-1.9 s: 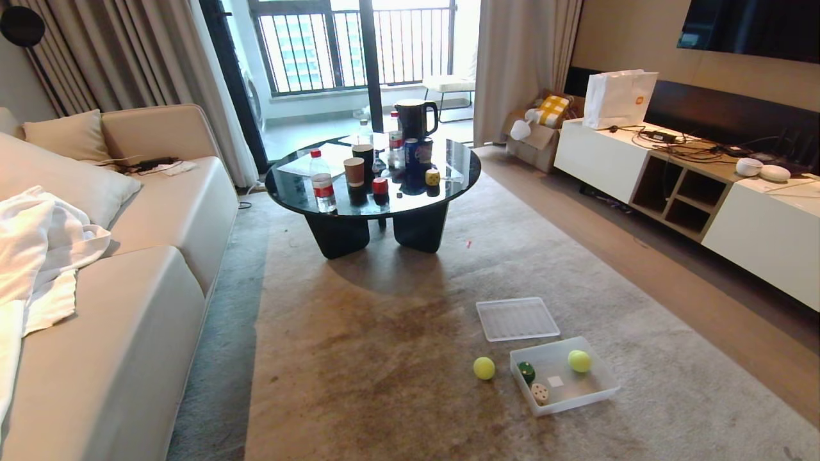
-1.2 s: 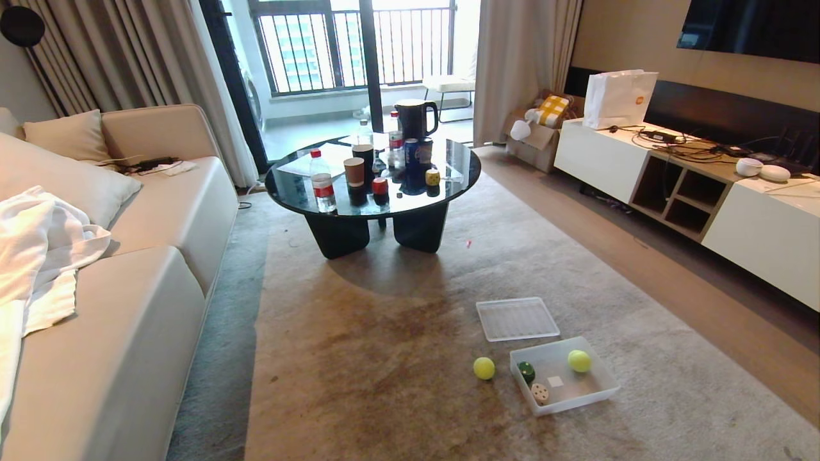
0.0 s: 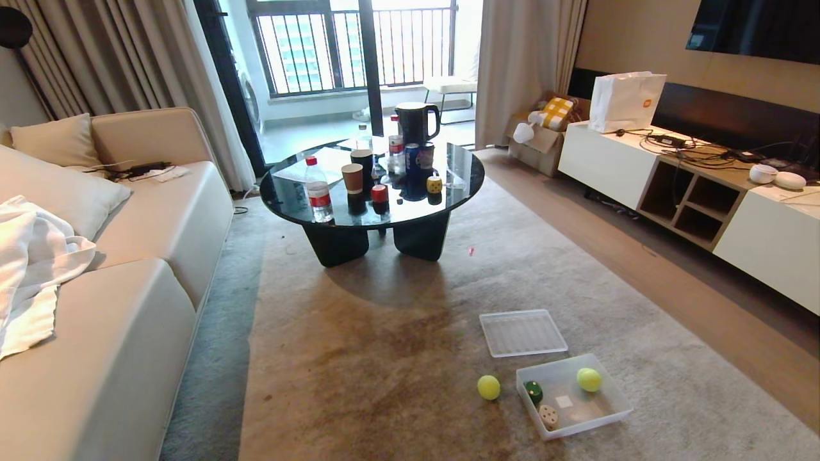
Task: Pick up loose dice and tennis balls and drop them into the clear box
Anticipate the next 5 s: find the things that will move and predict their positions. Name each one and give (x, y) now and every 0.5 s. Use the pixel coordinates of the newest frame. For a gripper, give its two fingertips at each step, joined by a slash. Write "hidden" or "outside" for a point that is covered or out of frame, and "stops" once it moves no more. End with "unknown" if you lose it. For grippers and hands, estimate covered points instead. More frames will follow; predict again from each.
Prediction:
yellow tennis ball: (488, 387) (494, 408) (495, 402) (495, 387) (495, 369) (497, 352) (499, 335) (502, 319) (506, 303) (511, 289) (516, 277)

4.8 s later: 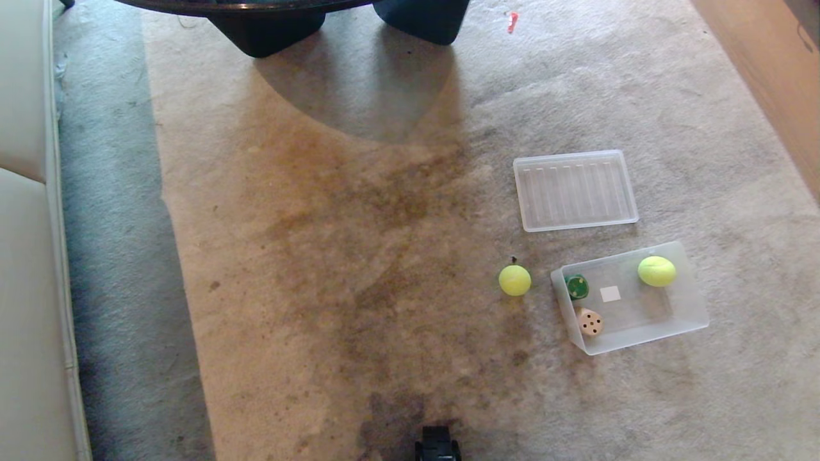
yellow tennis ball: (514, 280) (519, 271) (525, 261) (541, 257) (558, 256) stops
robot's right gripper: outside outside outside outside outside outside outside outside (659, 303)/(660, 303) (576, 268)/(578, 268) (554, 276)/(587, 268)

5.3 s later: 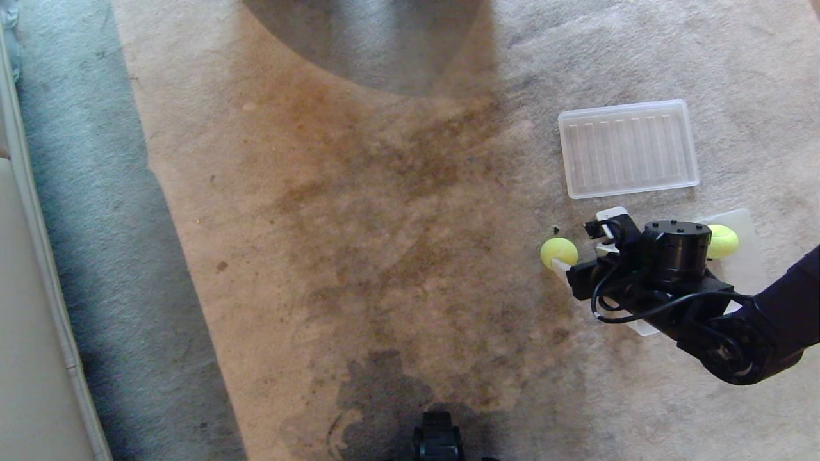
yellow tennis ball: (559, 255) (559, 255) (559, 255) (559, 255) (559, 255) (559, 255) (565, 252) (596, 253) (720, 301) (813, 450) hidden
robot's right gripper: (556, 266)/(599, 252) (548, 252)/(597, 234) (541, 265)/(587, 245) (533, 268)/(576, 245) (533, 263)/(576, 239) (536, 262)/(574, 240) (545, 255)/(570, 241) (572, 256)/(599, 242) (683, 307)/(725, 299) (799, 459)/outside outside

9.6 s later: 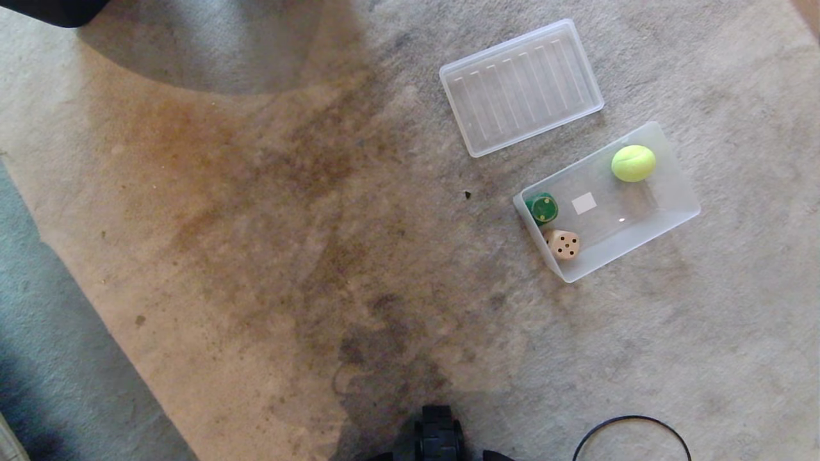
yellow tennis ball: hidden hidden hidden hidden hidden hidden (634, 200) (608, 198) stops
robot's right gripper: outside outside outside outside (780, 343)/outside (646, 229)/(681, 237) (608, 192)/(644, 200) (602, 193)/(647, 203) (629, 215)/(655, 220) (745, 328)/(746, 328) outside

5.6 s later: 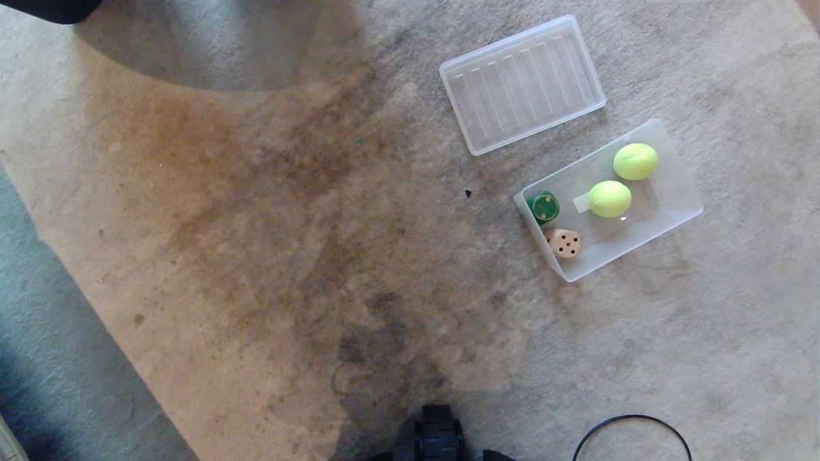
yellow tennis ball: (610, 199) (610, 199) (602, 206) (593, 213) (583, 223) (570, 241) (559, 258) (552, 276) (546, 293) (540, 311) (537, 325)

